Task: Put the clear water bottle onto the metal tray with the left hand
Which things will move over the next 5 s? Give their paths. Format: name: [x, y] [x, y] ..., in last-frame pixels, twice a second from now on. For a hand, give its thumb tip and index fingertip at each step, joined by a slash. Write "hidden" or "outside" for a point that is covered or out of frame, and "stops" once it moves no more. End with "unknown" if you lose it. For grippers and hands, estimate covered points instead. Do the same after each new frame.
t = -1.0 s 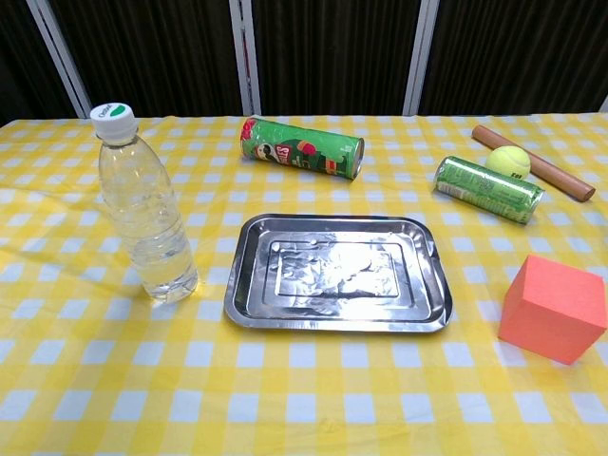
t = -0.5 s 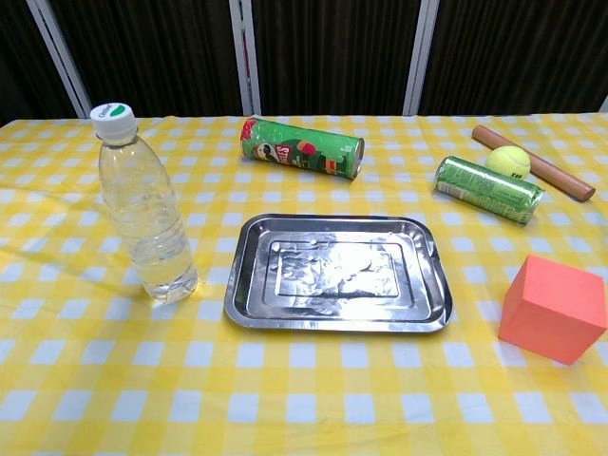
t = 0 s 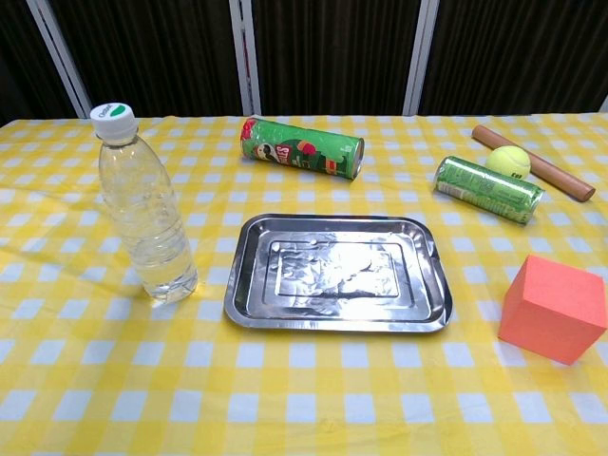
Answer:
clear water bottle: [145, 209] [145, 209] [145, 209] [143, 203] [200, 169] [261, 154] [346, 14] [283, 43] [228, 145] [304, 38] [228, 68]
left robot hand: outside [98, 237]/[116, 168] [150, 260]/[158, 194] [168, 253]/[174, 204] [229, 224]/[236, 185] [286, 213]/[288, 174] [379, 46]/[373, 8] [314, 93]/[314, 65] [254, 210]/[263, 177] [339, 85]/[342, 53] [261, 132]/[269, 93]

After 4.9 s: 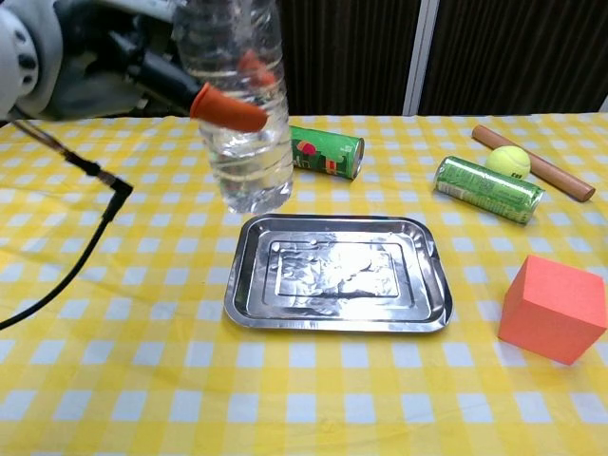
clear water bottle: [232, 59] [214, 105] [387, 133] [275, 99] [142, 86] [207, 112] [323, 142] [327, 180] [333, 203] stops
left robot hand: [265, 121]/[273, 82] [245, 176]/[255, 140] [423, 206]/[413, 163] [310, 168]/[310, 128] [176, 151]/[187, 114] [237, 176]/[242, 140] [350, 199]/[340, 163] [350, 233]/[342, 195] [352, 265]/[339, 199] [238, 220]/[242, 118] outside

